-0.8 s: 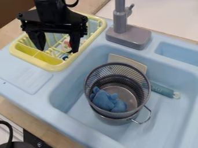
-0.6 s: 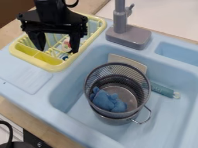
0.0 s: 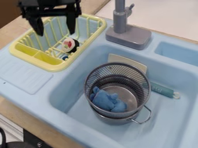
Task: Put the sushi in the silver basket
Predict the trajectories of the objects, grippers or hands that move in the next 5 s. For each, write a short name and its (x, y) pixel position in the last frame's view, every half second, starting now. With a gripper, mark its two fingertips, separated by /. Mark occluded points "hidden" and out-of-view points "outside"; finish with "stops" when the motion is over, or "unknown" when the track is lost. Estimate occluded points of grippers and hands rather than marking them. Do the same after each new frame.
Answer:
plush sushi roll: (70, 45) (70, 45) (70, 45) (70, 45) (70, 46) (63, 38) (56, 29) (71, 38) (91, 53) (105, 67) (114, 74)
black robot gripper: (41, 36)/(72, 34) (48, 34)/(76, 33) (55, 38)/(81, 37) (58, 47)/(83, 44) (61, 53)/(80, 49) (54, 45)/(73, 43) (47, 37)/(67, 36) (61, 46)/(83, 47) (81, 61)/(105, 64) (95, 73)/(118, 77) (101, 79)/(130, 86)

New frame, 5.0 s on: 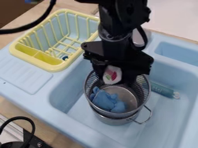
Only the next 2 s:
plush sushi roll: (114, 74) (123, 88) (125, 91) stops
black robot gripper: (101, 79)/(130, 86) (95, 78)/(127, 86) (93, 77)/(126, 85) (108, 72)/(143, 83) (135, 69)/(167, 86)

